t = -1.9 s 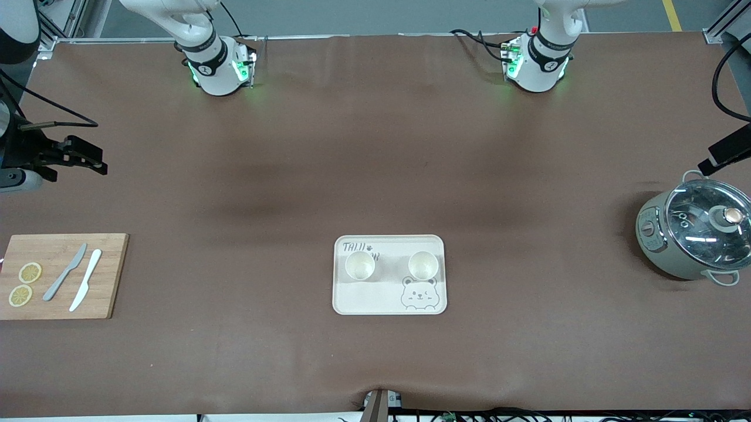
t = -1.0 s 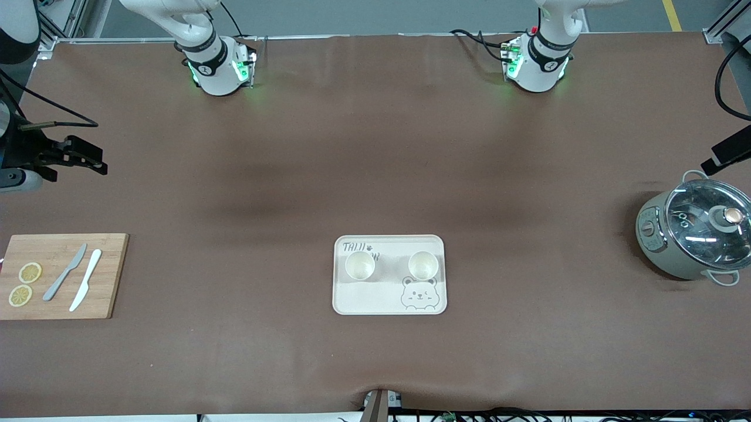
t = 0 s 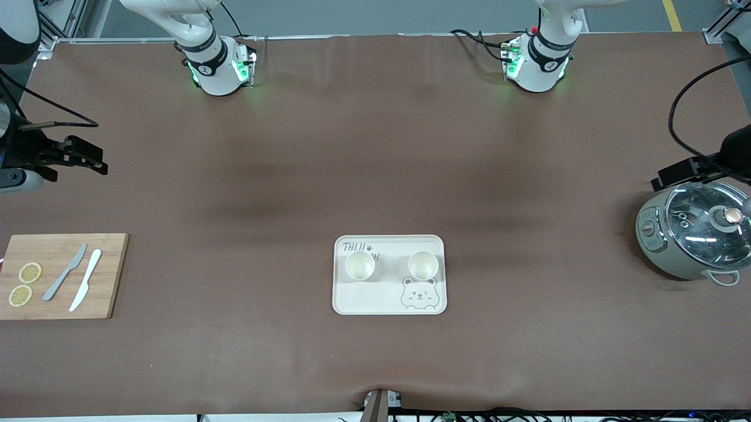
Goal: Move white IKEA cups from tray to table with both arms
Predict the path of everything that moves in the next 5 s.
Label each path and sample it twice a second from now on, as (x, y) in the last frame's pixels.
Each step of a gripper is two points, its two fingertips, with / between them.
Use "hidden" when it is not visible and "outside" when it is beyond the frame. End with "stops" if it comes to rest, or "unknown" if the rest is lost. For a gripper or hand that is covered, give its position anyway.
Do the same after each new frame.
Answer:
robot's left gripper: (655, 187)/(699, 180) (590, 214)/(630, 205) (550, 232)/(586, 219) (511, 253)/(544, 237) (471, 268)/(502, 250) (449, 271)/(479, 254) (431, 268)/(460, 252) (426, 267)/(455, 253) (426, 267)/(450, 254) (436, 263)/(439, 261) (439, 266)/(440, 265)
robot's right gripper: (60, 177)/(105, 170) (69, 179)/(115, 172) (124, 180)/(169, 178) (215, 204)/(255, 207) (285, 217)/(322, 222) (310, 237)/(344, 242) (314, 250)/(347, 254) (324, 257)/(355, 260) (330, 259)/(361, 261) (333, 261)/(361, 262) (344, 263)/(352, 263)

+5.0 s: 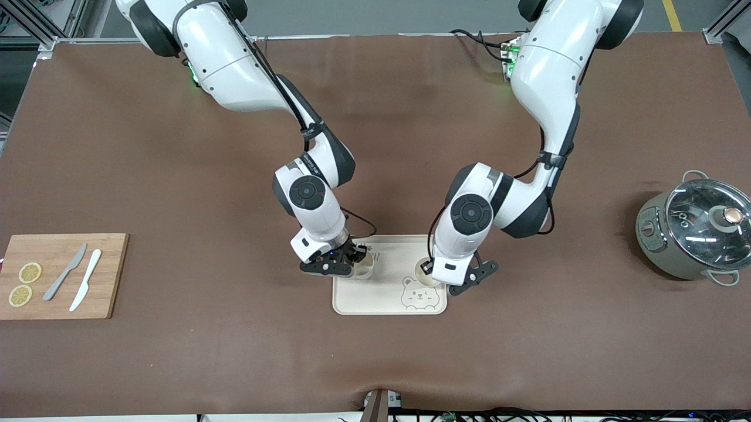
white cup: (361, 264) (354, 263) (347, 263) (305, 260) (241, 258) (204, 260) (189, 262) (188, 265) stops
white cup: (428, 272) (466, 274) (504, 276) (540, 278) (569, 282) (577, 291) stops
robot's left gripper: (439, 266)/(439, 265) (461, 269)/(461, 269) (509, 270)/(510, 269) (557, 274)/(558, 274) (582, 277)/(583, 276) (593, 286)/(593, 286) (594, 289)/(595, 288) (587, 294)/(604, 283) (589, 300)/(616, 284) (611, 305)/(641, 289) (629, 291)/(663, 275)
robot's right gripper: (343, 263)/(353, 263) (348, 263)/(349, 263) (347, 266)/(348, 266) (294, 264)/(296, 264) (227, 263)/(228, 263) (189, 268)/(190, 268) (176, 270)/(177, 269) (178, 275)/(180, 274) (181, 277)/(182, 277) (175, 283)/(184, 277) (159, 293)/(187, 272)

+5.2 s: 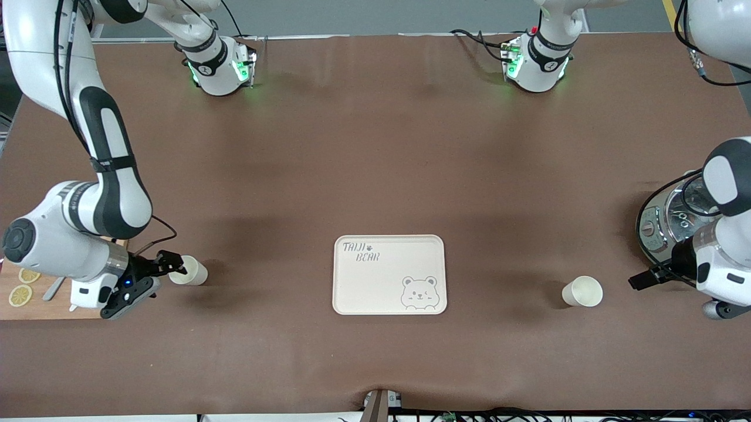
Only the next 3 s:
robot's left gripper: (633, 284)/(668, 269) (629, 258)/(669, 245) (629, 230)/(672, 218) (636, 210)/(683, 201) (642, 202)/(692, 198) (647, 201)/(698, 197) (649, 201)/(700, 197)
robot's right gripper: (155, 293)/(184, 271) (129, 277)/(163, 258) (109, 247)/(149, 232) (67, 204)/(114, 191) (36, 178)/(86, 169) (34, 185)/(84, 178) (31, 193)/(82, 186)

